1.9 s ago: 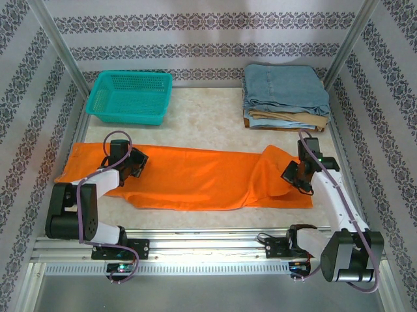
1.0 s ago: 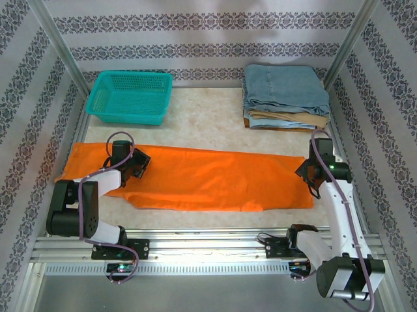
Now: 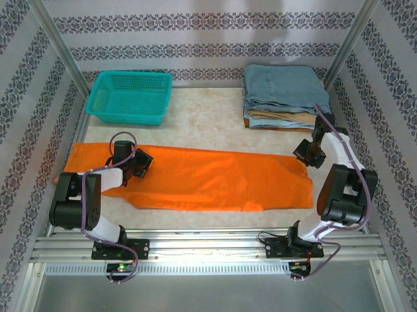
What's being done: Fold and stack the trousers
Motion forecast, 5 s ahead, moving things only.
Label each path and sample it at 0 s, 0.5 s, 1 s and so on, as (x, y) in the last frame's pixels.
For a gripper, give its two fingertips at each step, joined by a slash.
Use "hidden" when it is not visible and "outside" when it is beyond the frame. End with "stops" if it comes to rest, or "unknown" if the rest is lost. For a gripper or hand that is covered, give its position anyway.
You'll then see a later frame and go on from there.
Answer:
robot's left gripper: (152, 160)/(152, 160) (155, 159)/(155, 159) (181, 164)/(181, 164) (183, 162)/(183, 162) (183, 161)/(183, 161) (183, 161)/(183, 161) (183, 161)/(183, 161) (181, 158)/(181, 158) (184, 155)/(184, 155) (181, 154)/(181, 154) (180, 164)/(180, 164)
robot's right gripper: (301, 162)/(301, 162) (287, 170)/(298, 179) (268, 182)/(279, 188) (285, 158)/(297, 165) (281, 172)/(287, 175) (292, 165)/(292, 165) (299, 148)/(309, 151) (289, 162)/(298, 167) (298, 167)/(307, 174) (302, 155)/(313, 163) (232, 178)/(233, 178)

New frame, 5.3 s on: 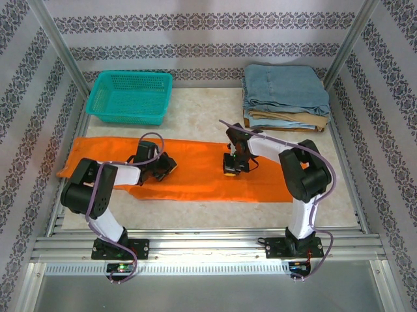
orange trousers: (181, 169) (175, 161) (175, 161) (175, 161) (175, 161) (174, 161) (169, 161) (155, 160) (147, 160) stops
robot's left gripper: (175, 165)/(175, 165) (161, 153)/(161, 153) (160, 155)/(160, 155) (161, 155)/(161, 155) (161, 153)/(161, 153) (160, 152)/(160, 152) (155, 163)/(155, 163) (154, 168)/(154, 168) (154, 168)/(154, 168) (147, 171)/(155, 163) (130, 162)/(140, 152)
robot's right gripper: (227, 174)/(228, 174) (236, 160)/(239, 161) (282, 157)/(285, 158) (284, 156)/(298, 163) (288, 163)/(292, 165) (294, 154)/(294, 154) (265, 144)/(265, 144) (201, 142)/(201, 142) (175, 145)/(175, 145) (161, 147)/(171, 150) (179, 138)/(191, 141)

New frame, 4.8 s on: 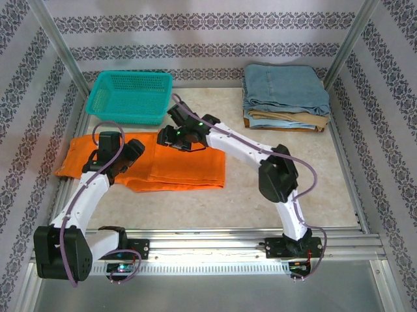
orange trousers: (145, 160) (145, 160) (145, 160) (145, 160) (145, 160) (187, 159) (206, 162) (209, 162) (213, 169) (206, 171) (192, 174)
robot's left gripper: (129, 159)/(140, 148) (138, 164)/(148, 157) (143, 159)/(154, 154) (143, 169)/(154, 165) (144, 172)/(153, 168) (172, 172)/(182, 169) (196, 174)/(208, 170) (159, 163)/(170, 158) (170, 187)/(181, 184) (134, 182)/(147, 174) (126, 199)/(136, 190)
robot's right gripper: (161, 142)/(172, 145) (214, 152)/(226, 156) (225, 159)/(236, 163) (215, 162)/(224, 166) (217, 166)/(218, 166) (250, 161)/(250, 161) (275, 170)/(275, 170) (276, 164)/(276, 164) (276, 151)/(276, 151) (266, 141)/(266, 141) (229, 147)/(230, 147)

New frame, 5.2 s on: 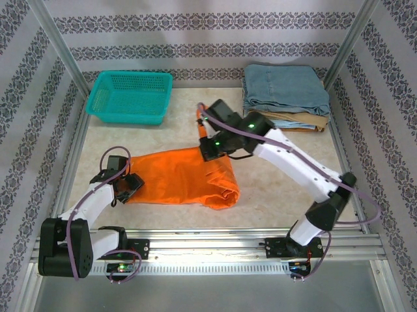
orange trousers: (185, 175) (179, 178) (175, 175) (175, 174) (175, 174) (175, 174) (174, 173) (196, 174) (233, 175) (259, 184) (258, 185)
robot's left gripper: (130, 194)/(140, 185) (135, 190)/(145, 181) (133, 191)/(146, 179) (110, 193)/(123, 174) (110, 184)/(122, 165) (138, 165)/(150, 155) (135, 170)/(144, 160) (159, 169)/(169, 162) (198, 174)/(208, 169) (222, 184)/(236, 181) (221, 139)/(231, 138)
robot's right gripper: (204, 153)/(205, 153) (156, 162)/(156, 162) (143, 166)/(143, 166) (144, 174)/(144, 174) (130, 174)/(141, 173) (195, 163)/(195, 163) (201, 191)/(201, 191) (228, 189)/(228, 190) (274, 176)/(275, 176) (280, 166)/(282, 167) (280, 161)/(284, 164)

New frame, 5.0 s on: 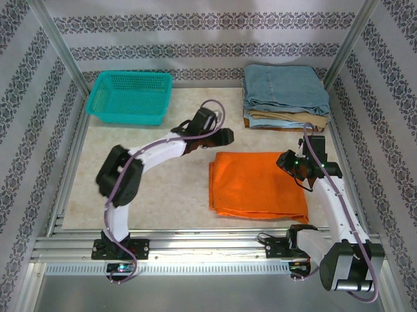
orange trousers: (258, 185) (258, 185) (258, 185) (258, 185) (258, 185) (258, 185) (255, 185) (242, 185) (236, 186) stops
stack of folded trousers: (285, 98) (285, 98) (285, 98) (282, 100) (269, 106) (242, 117) stops
robot's left gripper: (220, 140)/(231, 138) (241, 126)/(249, 124) (243, 123)/(249, 121) (246, 122)/(246, 122) (230, 129)/(230, 129) (195, 135)/(200, 132) (197, 163)/(213, 158) (195, 176)/(209, 174) (184, 182)/(199, 180) (186, 182)/(195, 179) (189, 180)/(199, 176)
robot's right gripper: (280, 161)/(284, 164) (278, 156)/(282, 160) (276, 159)/(280, 162) (276, 158)/(281, 162) (276, 157)/(281, 162) (272, 162)/(279, 168) (250, 175)/(255, 178) (217, 183)/(220, 183) (257, 157)/(269, 164) (272, 191)/(284, 200) (268, 190)/(271, 192)

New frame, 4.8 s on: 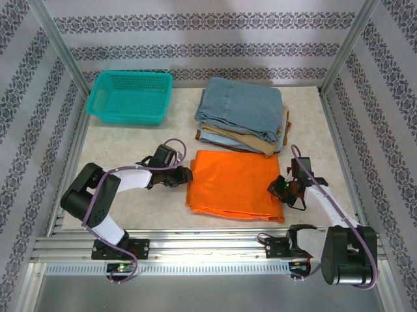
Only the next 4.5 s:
orange trousers: (235, 185) (235, 185) (231, 178) (227, 172) (234, 141) (250, 96) (247, 100) (244, 104) stops
robot's left gripper: (188, 181)/(193, 179) (195, 178)/(203, 176) (202, 172)/(202, 172) (194, 165)/(195, 165) (194, 134)/(195, 134) (211, 79)/(212, 79) (211, 84)/(212, 84) (206, 91)/(213, 86) (191, 89)/(199, 83) (197, 113)/(201, 110)
robot's right gripper: (269, 191)/(272, 193) (269, 190)/(270, 192) (268, 188)/(268, 188) (262, 184)/(262, 184) (260, 155)/(260, 155) (282, 108)/(283, 108) (278, 102)/(278, 103) (273, 106)/(280, 113) (275, 102)/(286, 110) (235, 120)/(238, 122)

